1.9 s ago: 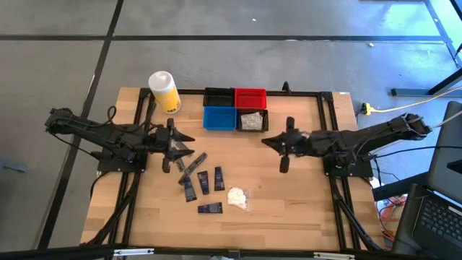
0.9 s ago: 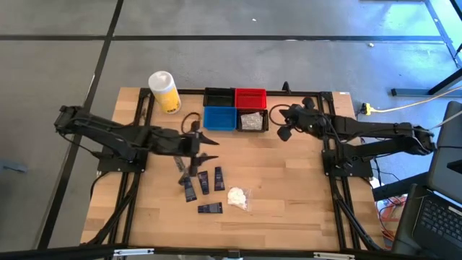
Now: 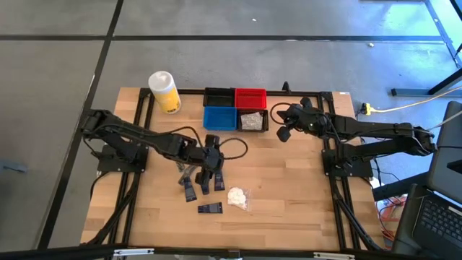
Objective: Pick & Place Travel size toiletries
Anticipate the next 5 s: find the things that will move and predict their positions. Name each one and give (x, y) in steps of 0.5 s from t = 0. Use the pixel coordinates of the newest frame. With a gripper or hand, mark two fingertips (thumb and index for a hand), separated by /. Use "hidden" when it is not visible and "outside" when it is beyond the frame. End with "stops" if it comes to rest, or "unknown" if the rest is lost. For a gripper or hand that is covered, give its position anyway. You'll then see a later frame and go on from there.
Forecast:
dark navy toiletry tube: (219, 179) (219, 179) (219, 179) hidden hidden hidden hidden hidden (230, 160) (234, 144) (234, 114)
robot's left gripper: (222, 156)/(219, 170) (220, 162)/(214, 174) (216, 160)/(208, 171) (222, 167)/(212, 175) (222, 173)/(213, 178) (221, 175)/(214, 179) (220, 175)/(214, 179) (220, 174)/(214, 178) (223, 162)/(219, 168) (232, 139)/(230, 146) (233, 111)/(233, 118)

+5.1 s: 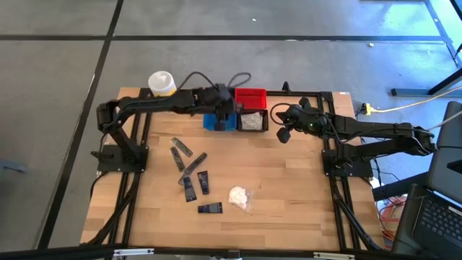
dark navy toiletry tube: (232, 108) (225, 86) (223, 90) hidden hidden hidden hidden hidden hidden (219, 99) (219, 99)
human hand: outside (191, 256)/(188, 245) (194, 243)/(189, 235) (196, 240)/(191, 233) (196, 239)/(191, 232) (195, 238)/(188, 230) (193, 235)/(186, 227) outside outside outside outside
robot's left gripper: (231, 105)/(232, 112) (222, 84)/(224, 90) (220, 88)/(221, 94) (219, 94)/(220, 100) (218, 96)/(218, 102) (216, 95)/(217, 101) (215, 93)/(217, 100) (216, 93)/(217, 101) (222, 90)/(224, 98) (223, 92)/(225, 100) (217, 100)/(219, 110)
robot's right gripper: (276, 114)/(277, 114) (276, 114)/(277, 114) (277, 114)/(277, 114) (277, 114)/(277, 114) (277, 114)/(277, 114) (276, 114)/(277, 114) (276, 114)/(276, 114) (276, 114)/(276, 114) (275, 115)/(275, 115) (287, 126)/(287, 126) (305, 126)/(305, 125)

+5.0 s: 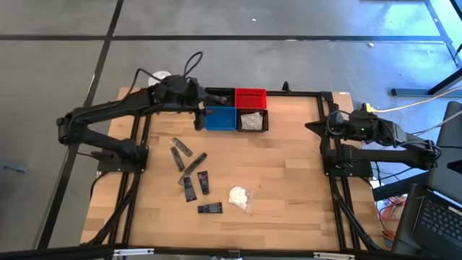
robot's left gripper: (217, 100)/(219, 110) (213, 115)/(213, 125) (214, 148)/(210, 158) (215, 173)/(210, 181) (210, 184)/(204, 190) (210, 184)/(203, 191) (210, 185)/(202, 192) (210, 184)/(202, 190) (209, 185)/(202, 189) (209, 185)/(203, 189) (220, 178)/(214, 182)

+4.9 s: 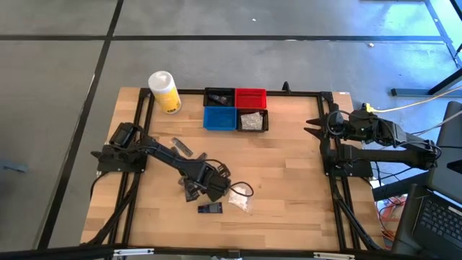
human hand: outside outside outside outside outside (207, 245)/(201, 237) (205, 240)/(200, 233) (203, 236)/(198, 228) stops
robot's left gripper: (217, 181)/(212, 185) (230, 160)/(225, 164) (240, 137)/(237, 143) (241, 114)/(239, 120) (235, 99)/(234, 105) (230, 86)/(231, 92) (229, 86)/(231, 91) (225, 91)/(226, 96) (224, 94)/(225, 99) (224, 92)/(226, 99) (221, 90)/(223, 98)

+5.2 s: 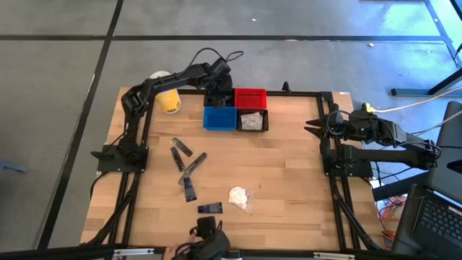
robot's left gripper: (222, 89)/(223, 97) (220, 109)/(221, 118) (215, 144)/(213, 153) (206, 170)/(200, 178) (192, 178)/(184, 184) (195, 181)/(187, 186) (193, 185)/(185, 189) (191, 183)/(183, 186) (192, 183)/(186, 185) (197, 181)/(193, 183) (215, 151)/(212, 154)

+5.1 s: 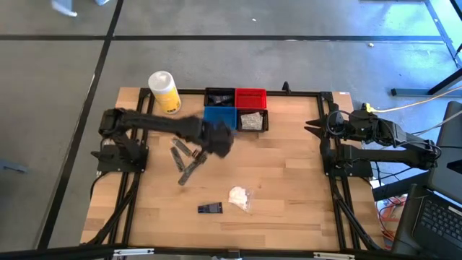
dark navy toiletry tube: hidden (224, 107) (220, 93) (221, 91) hidden hidden hidden hidden (219, 98) stops
human hand: outside outside outside (192, 246)/(186, 240) (194, 244)/(187, 237) (195, 241)/(189, 233) (196, 239)/(190, 230) outside outside outside outside
robot's left gripper: (218, 141)/(215, 145) (223, 103)/(222, 107) (218, 96)/(218, 100) (220, 91)/(221, 94) (219, 98)/(219, 102) (219, 97)/(219, 102) (217, 92)/(218, 99) (216, 96)/(217, 104) (213, 138)/(211, 146) (217, 178)/(214, 186) (217, 213)/(213, 222)

